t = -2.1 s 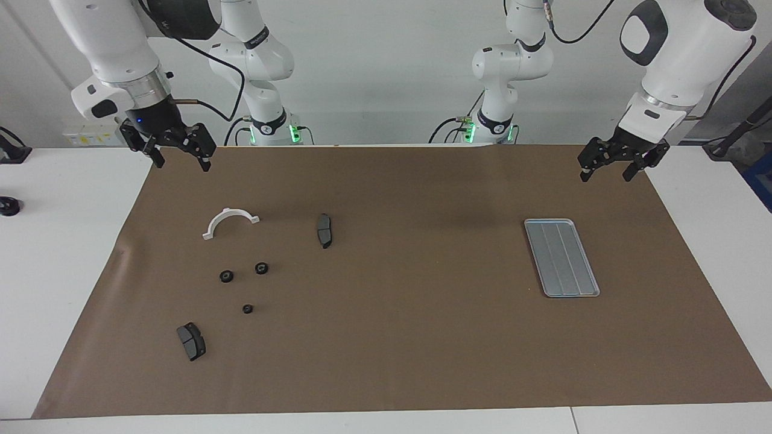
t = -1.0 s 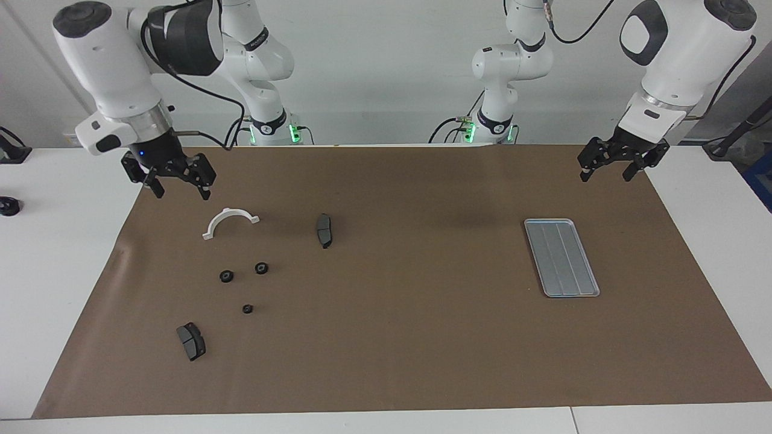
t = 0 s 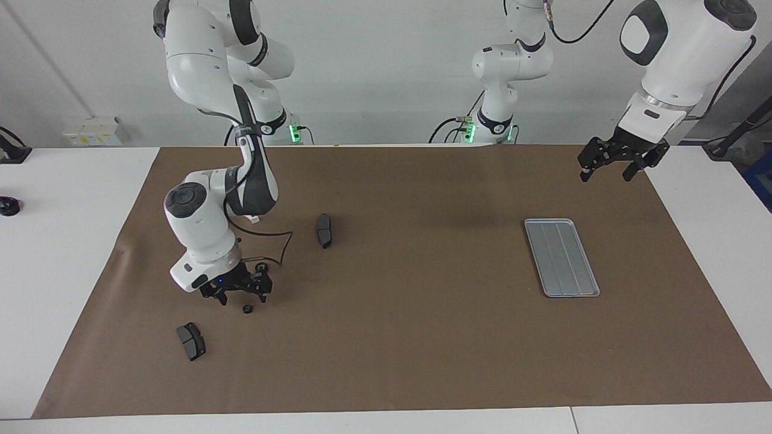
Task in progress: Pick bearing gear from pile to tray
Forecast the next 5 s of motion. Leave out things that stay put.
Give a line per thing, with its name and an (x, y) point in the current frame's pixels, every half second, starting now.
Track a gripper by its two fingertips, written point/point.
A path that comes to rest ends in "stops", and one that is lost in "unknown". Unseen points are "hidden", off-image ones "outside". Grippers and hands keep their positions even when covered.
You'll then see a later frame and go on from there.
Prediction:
small black bearing gear: (247, 309) (247, 309) (247, 309) (246, 309) (246, 306) (266, 296) (362, 267) (408, 262) (418, 259) stops
robot's left gripper: (586, 178)/(626, 177) (586, 178)/(626, 177) (586, 178)/(626, 177) (586, 178)/(626, 177) (586, 178)/(626, 177) (586, 178)/(626, 177) (586, 178)/(626, 177) (586, 178)/(626, 177) (586, 178)/(626, 177) (584, 175)/(624, 174) (527, 192)/(566, 194)
robot's right gripper: (225, 302)/(261, 299) (226, 306)/(260, 304) (237, 307)/(254, 307) (238, 307)/(253, 306) (239, 307)/(248, 307) (251, 296)/(260, 296) (359, 264)/(368, 265) (408, 260)/(417, 261) (415, 257)/(424, 258) (392, 260)/(422, 264) (294, 268)/(333, 271)

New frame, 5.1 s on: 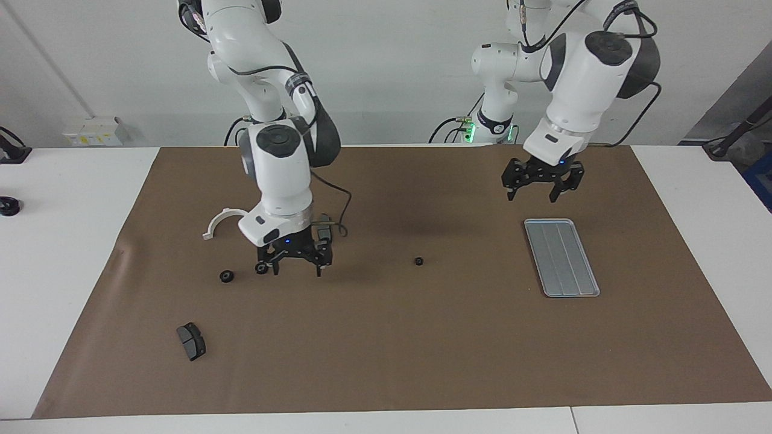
small black bearing gear: (419, 260) (419, 260) (419, 260) (419, 260) (421, 260) (465, 268) (526, 281) (561, 285) (556, 284) stops
black bearing gear: (226, 276) (226, 276) (226, 276) (226, 276) (226, 276) (232, 272) (265, 263) (362, 246) (406, 257) (403, 264) (403, 264)
robot's left gripper: (513, 198)/(552, 199) (444, 228)/(480, 228) (410, 254)/(443, 253) (407, 266)/(434, 265) (416, 265)/(425, 264) (447, 265)/(455, 264) (536, 286)/(544, 284) (561, 287)/(569, 285) (554, 286)/(567, 283) (550, 283)/(577, 278) (524, 265)/(556, 262)
robot's right gripper: (279, 272)/(318, 274) (206, 285)/(244, 278) (213, 284)/(248, 274) (213, 283)/(236, 276) (220, 282)/(235, 277) (220, 282)/(233, 278) (259, 269)/(273, 267) (358, 248)/(371, 249) (399, 263)/(412, 265) (396, 266)/(410, 268) (347, 269)/(383, 272)

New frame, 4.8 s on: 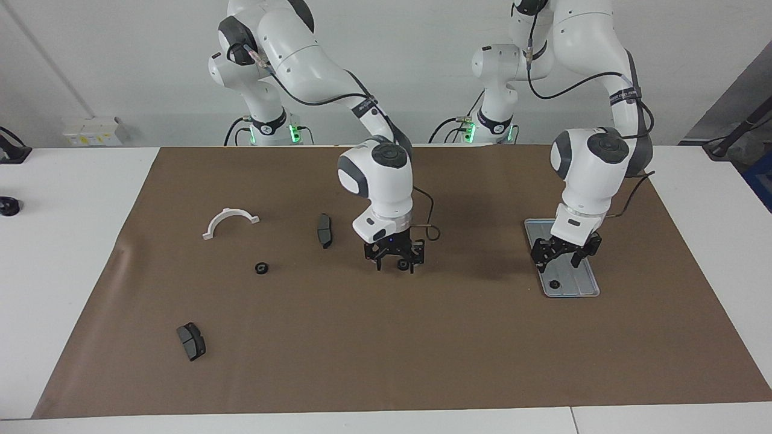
black bearing gear: (403, 264) (403, 264) (403, 264) (403, 264) (403, 264) (407, 261) (455, 255) (524, 260) (558, 263) stops
black bearing gear: (261, 268) (261, 268) (261, 268) (261, 268) (261, 268) (261, 268) (261, 268) (289, 258) (367, 248) (399, 261) (403, 267)
robot's left gripper: (542, 270)/(573, 265) (475, 260)/(507, 257) (400, 255)/(429, 253) (390, 264)/(417, 264) (391, 266)/(416, 266) (399, 266)/(411, 265) (448, 258)/(460, 257) (522, 261)/(534, 258) (559, 266)/(571, 263) (552, 264)/(564, 261) (545, 261)/(575, 255)
robot's right gripper: (379, 270)/(409, 272) (291, 266)/(330, 264) (241, 281)/(276, 270) (243, 274)/(276, 262) (247, 273)/(270, 265) (252, 272)/(269, 266) (255, 272)/(267, 268) (276, 261)/(290, 259) (360, 249)/(373, 250) (399, 263)/(411, 265) (389, 265)/(416, 267)

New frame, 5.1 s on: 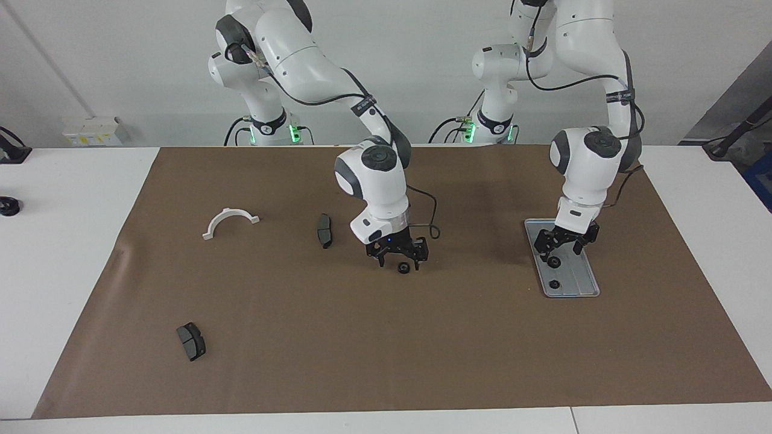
black bearing gear: (403, 268) (403, 268) (403, 268) (403, 268) (403, 268) (403, 268) (405, 267) (422, 267) (486, 272) (550, 272) (571, 271)
robot's left gripper: (545, 260)/(576, 253) (510, 249)/(544, 245) (436, 246)/(471, 243) (388, 258)/(422, 256) (392, 269)/(425, 266) (392, 270)/(422, 268) (400, 271)/(414, 271) (413, 271)/(425, 270) (491, 276)/(503, 273) (558, 274)/(571, 272) (574, 273)/(587, 270)
robot's right gripper: (384, 266)/(415, 269) (294, 279)/(332, 282) (222, 248)/(263, 255) (163, 187)/(208, 192) (156, 164)/(199, 167) stops

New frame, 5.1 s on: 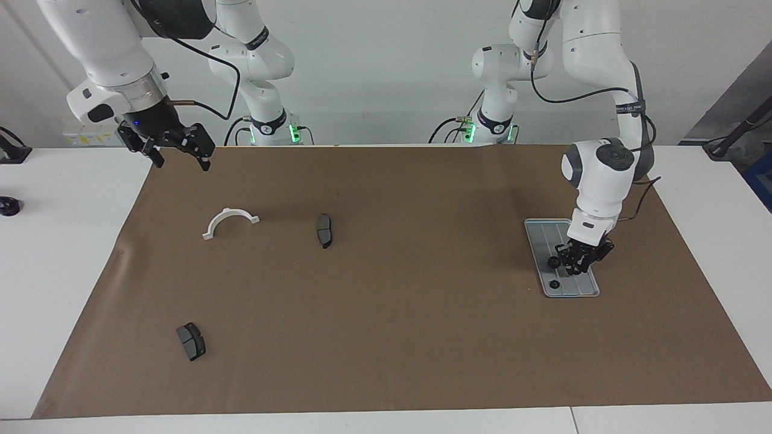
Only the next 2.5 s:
robot's left gripper: (571, 272)/(584, 270) (562, 270)/(595, 265) (573, 257)/(609, 252) (573, 232)/(612, 228) (577, 186)/(618, 183) (579, 176)/(620, 175)

